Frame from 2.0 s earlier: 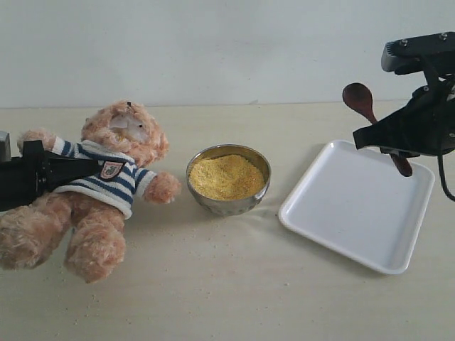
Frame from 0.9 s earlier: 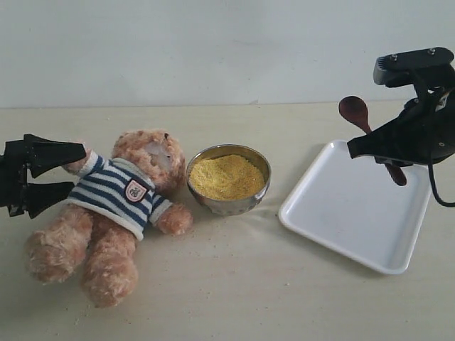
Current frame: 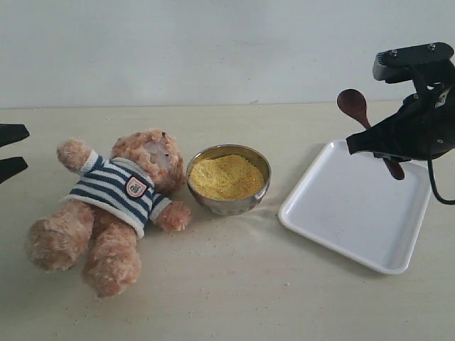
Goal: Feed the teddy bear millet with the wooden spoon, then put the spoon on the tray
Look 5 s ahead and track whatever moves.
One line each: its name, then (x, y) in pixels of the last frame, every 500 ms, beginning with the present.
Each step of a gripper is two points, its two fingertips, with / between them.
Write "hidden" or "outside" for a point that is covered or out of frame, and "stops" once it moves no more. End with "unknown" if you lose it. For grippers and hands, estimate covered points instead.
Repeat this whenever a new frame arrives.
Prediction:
dark wooden spoon: (370, 131) (371, 137) (370, 135) (369, 134) (369, 134) (369, 133) (368, 132) (368, 134) (368, 134) (365, 149) (359, 176)
robot's left gripper: (30, 160)/(32, 130) (23, 131)/(23, 127) outside outside outside outside outside outside outside outside outside
robot's right gripper: (374, 151)/(386, 149) (375, 156)/(387, 154) (374, 155)/(386, 154) (373, 153)/(385, 152) (372, 150)/(384, 149) (373, 152)/(384, 151) (371, 150)/(383, 149) (372, 154)/(384, 152) (372, 154)/(384, 153) (365, 169)/(377, 168) (362, 196)/(373, 195)

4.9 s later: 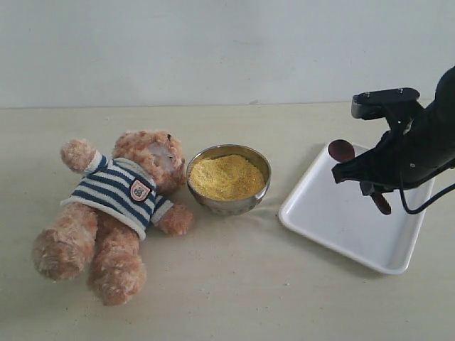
dark wooden spoon: (359, 175) (358, 183) (355, 188) (352, 193) (349, 197) stops
robot's right gripper: (362, 190)/(373, 189) (361, 198)/(372, 196) (358, 189)/(368, 188) (356, 206)/(366, 205) (344, 211)/(379, 205) (381, 132)/(387, 131) outside outside outside outside outside

